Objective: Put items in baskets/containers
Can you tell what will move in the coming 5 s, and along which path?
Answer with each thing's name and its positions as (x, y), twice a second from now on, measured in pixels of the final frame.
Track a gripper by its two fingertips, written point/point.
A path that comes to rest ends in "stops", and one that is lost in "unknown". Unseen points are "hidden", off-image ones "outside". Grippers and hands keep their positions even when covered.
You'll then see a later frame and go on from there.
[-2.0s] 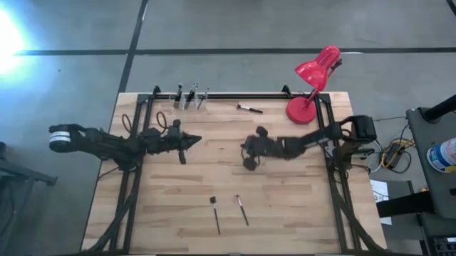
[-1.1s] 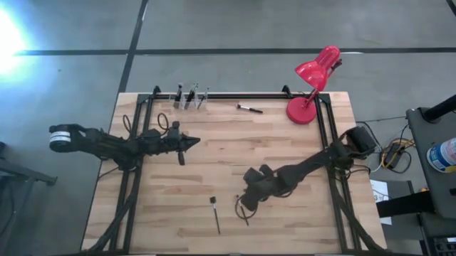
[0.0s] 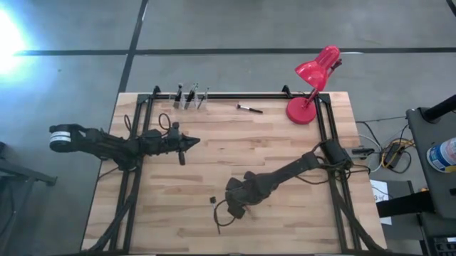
slim makeup brush with small tip: (242, 210) (239, 200) (234, 186) (228, 171) (226, 171) (226, 169) (223, 160) (218, 137) (207, 102) (204, 93) (203, 97)
robot's left gripper: (200, 140)/(200, 140) (200, 140)/(200, 140) (204, 152)/(204, 152) (219, 164)/(218, 169) (226, 168)/(225, 174) (227, 169)/(227, 170) (225, 161)/(225, 161) (219, 132)/(220, 133) (202, 86)/(202, 87) stops
robot's right gripper: (237, 199)/(238, 198) (237, 194)/(237, 194) (226, 179)/(226, 179) (223, 166)/(223, 166) (223, 166)/(223, 165) (223, 166)/(223, 166) (223, 166)/(224, 160) (238, 173)/(238, 167) (250, 167)/(250, 167) stops

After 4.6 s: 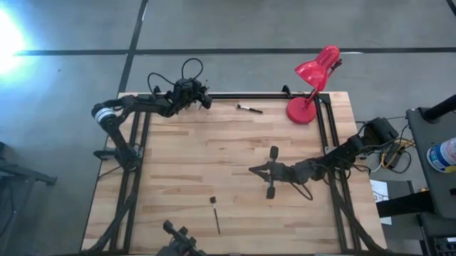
short makeup brush with thick handle: (249, 109) (249, 109) (249, 109) (249, 109) (249, 109) (249, 109) (250, 111) (256, 118) (254, 127) (244, 139) (233, 146)
robot's left gripper: (205, 88)/(205, 88) (201, 87)/(204, 89) (205, 113)/(205, 113) (205, 137)/(205, 137) (205, 138)/(205, 138) (205, 139)/(205, 139) (205, 139)/(205, 139) (204, 138)/(204, 138) (205, 139)/(205, 139) (212, 140)/(213, 143) (221, 145)/(220, 149)
robot's right gripper: (249, 169)/(249, 169) (249, 170)/(249, 169) (248, 168)/(248, 168) (244, 136)/(244, 136) (246, 119)/(248, 116) (245, 113)/(249, 107) (245, 115)/(248, 110) (251, 119)/(252, 117) (255, 128)/(256, 127) (242, 141)/(243, 139) (231, 151)/(231, 149)

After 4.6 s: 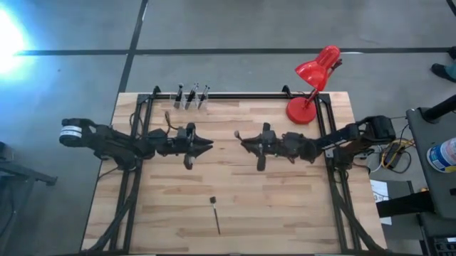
short makeup brush with thick handle: (242, 142) (230, 147) (222, 151) (219, 145) (212, 115) (209, 108) (206, 101) (203, 96) stops
robot's left gripper: (213, 141)/(213, 144) (223, 146)/(223, 150) (225, 148)/(225, 151) (224, 141)/(224, 144) (212, 110)/(214, 111) (202, 80)/(203, 81) (206, 84)/(207, 85) (201, 84)/(206, 88) (199, 112)/(199, 112) (202, 179)/(202, 179) (210, 192)/(210, 197)
robot's right gripper: (241, 143)/(242, 141) (228, 152)/(228, 150) (223, 155)/(224, 153) (225, 153)/(227, 147) (237, 149)/(238, 145) (240, 145)/(240, 145) stops

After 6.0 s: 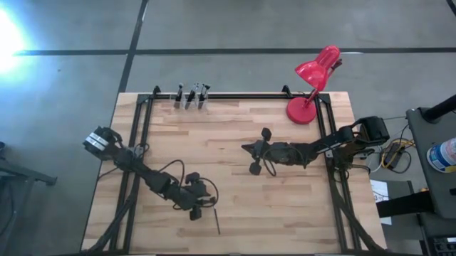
long eyebrow comb brush: (216, 215) (217, 216) (218, 217) (218, 218) (220, 219) (220, 219) (221, 219) (222, 219) (223, 220) (226, 210) (224, 201)
robot's left gripper: (210, 197)/(211, 202) (213, 199)/(213, 204) (215, 202)/(215, 206) (215, 200)/(215, 205) (215, 200)/(215, 206) (217, 201)/(218, 206) (216, 195)/(216, 195) (220, 207)/(220, 210) (223, 215)/(220, 219) (227, 208)/(226, 209) (222, 198)/(221, 200)
robot's right gripper: (242, 147)/(242, 147) (242, 147)/(242, 147) (242, 147)/(242, 147) (242, 147)/(242, 147) (242, 147)/(242, 147) (242, 147)/(242, 147) (239, 157)/(239, 157) (238, 167)/(238, 167) stops

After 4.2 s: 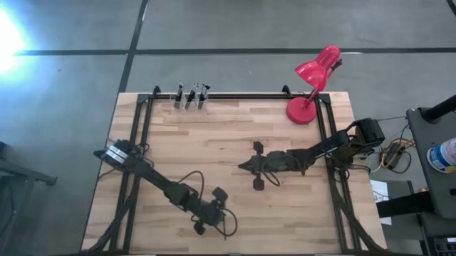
long eyebrow comb brush: (224, 220) (227, 204) (222, 200) (219, 198) (219, 197) (221, 196) (222, 195) (222, 194) (224, 186) (223, 170) (217, 169)
robot's left gripper: (225, 215)/(222, 219) (227, 203)/(227, 203) (219, 198)/(219, 201) (211, 193)/(211, 197) (210, 195)/(210, 195) (212, 194)/(212, 194) (213, 194)/(213, 194) (214, 194)/(214, 194) (210, 182)/(211, 185) (199, 166)/(199, 170) (207, 165)/(207, 170)
robot's right gripper: (238, 167)/(238, 167) (238, 167)/(238, 167) (239, 167)/(239, 167) (239, 167)/(239, 167) (238, 167)/(238, 167) (236, 194)/(236, 190) (236, 198)/(236, 193) (234, 197)/(234, 197) (236, 191)/(236, 191) (231, 173)/(231, 173) (224, 174)/(224, 173)

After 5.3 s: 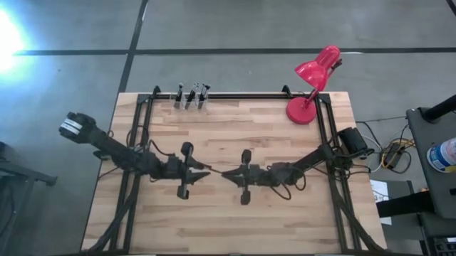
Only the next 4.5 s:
long eyebrow comb brush: (216, 171) (216, 171) (209, 131) (203, 91) stops
robot's left gripper: (210, 167)/(210, 171) (209, 168)/(209, 168) (214, 137)/(214, 137) (200, 85)/(201, 85) (201, 84)/(201, 84) (200, 83)/(202, 85) (191, 77)/(195, 79) (186, 86)/(186, 86) (192, 103)/(192, 103) (193, 117)/(193, 117)
robot's right gripper: (222, 174)/(222, 173) (222, 174)/(222, 173) (227, 164)/(229, 158) (235, 163)/(235, 163) (235, 163)/(235, 163) (235, 164)/(235, 164) (235, 164)/(235, 164) (233, 163)/(233, 163) (251, 141)/(251, 141) (281, 129)/(281, 129)

